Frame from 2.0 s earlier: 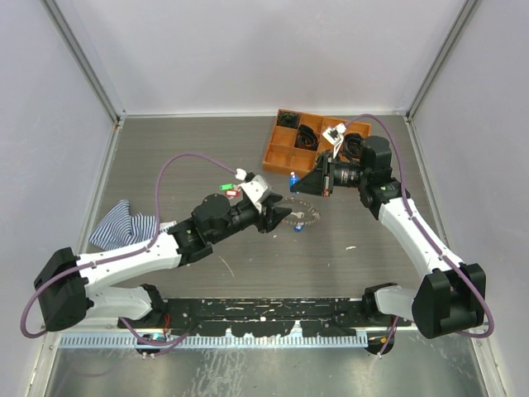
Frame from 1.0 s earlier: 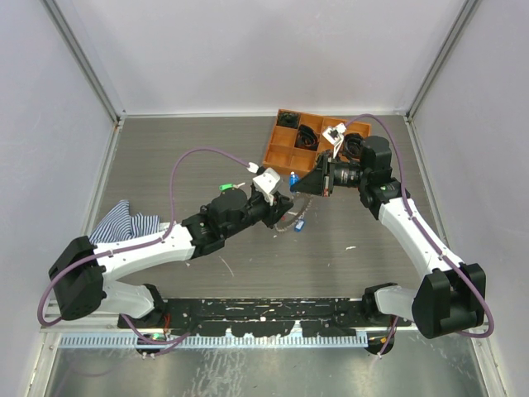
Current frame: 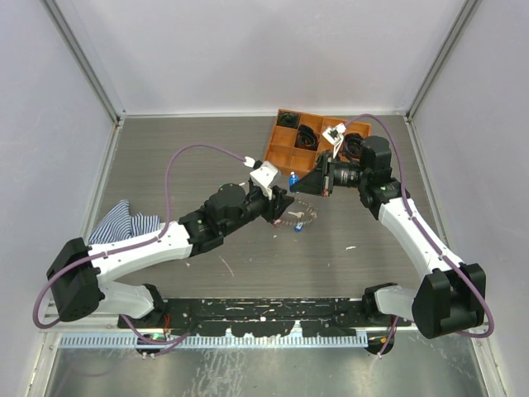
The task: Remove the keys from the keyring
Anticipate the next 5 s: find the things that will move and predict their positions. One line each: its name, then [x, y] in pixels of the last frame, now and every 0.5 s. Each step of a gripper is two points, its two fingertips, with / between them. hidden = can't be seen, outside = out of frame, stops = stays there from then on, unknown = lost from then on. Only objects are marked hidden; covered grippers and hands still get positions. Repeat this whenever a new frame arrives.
large metal keyring disc: [295, 213] [299, 213] [295, 213] [293, 213] [292, 215] [267, 210] [223, 200] [180, 185] [174, 188] stops
key with solid blue tag: [293, 182] [293, 182] [294, 182] [297, 182] [300, 184] [308, 200] [295, 220] [281, 226] [275, 236] stops
robot's left gripper: [286, 191]/[293, 197] [287, 192]/[293, 198] [291, 196]/[291, 197] [287, 197]/[288, 197] [285, 197]/[286, 198] [263, 197]/[264, 197] [211, 179]/[211, 179] [170, 167]/[170, 167] [159, 174]/[167, 163] [144, 151]/[163, 137] [145, 140]/[167, 141]
robot's right gripper: [291, 187]/[291, 187] [291, 187]/[291, 187] [291, 187]/[291, 187] [297, 187]/[297, 187] [298, 186]/[299, 186] [309, 202]/[309, 202] [297, 222]/[298, 222] [283, 231]/[283, 230] [278, 229]/[286, 217] [304, 196]/[321, 176] [320, 123]/[348, 99]

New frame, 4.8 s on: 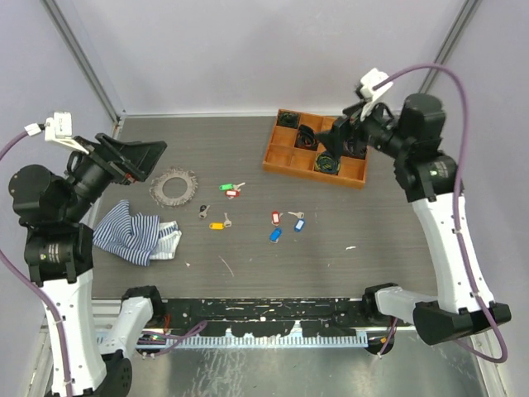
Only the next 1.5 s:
robot's left gripper: [144, 141]/[164, 139] [144, 142]/[167, 153] [156, 150]/[178, 160] [157, 152]/[179, 163]
robot's right gripper: [316, 134]/[342, 112] [336, 99]/[367, 81] [334, 103]/[362, 87] [335, 103]/[364, 86]

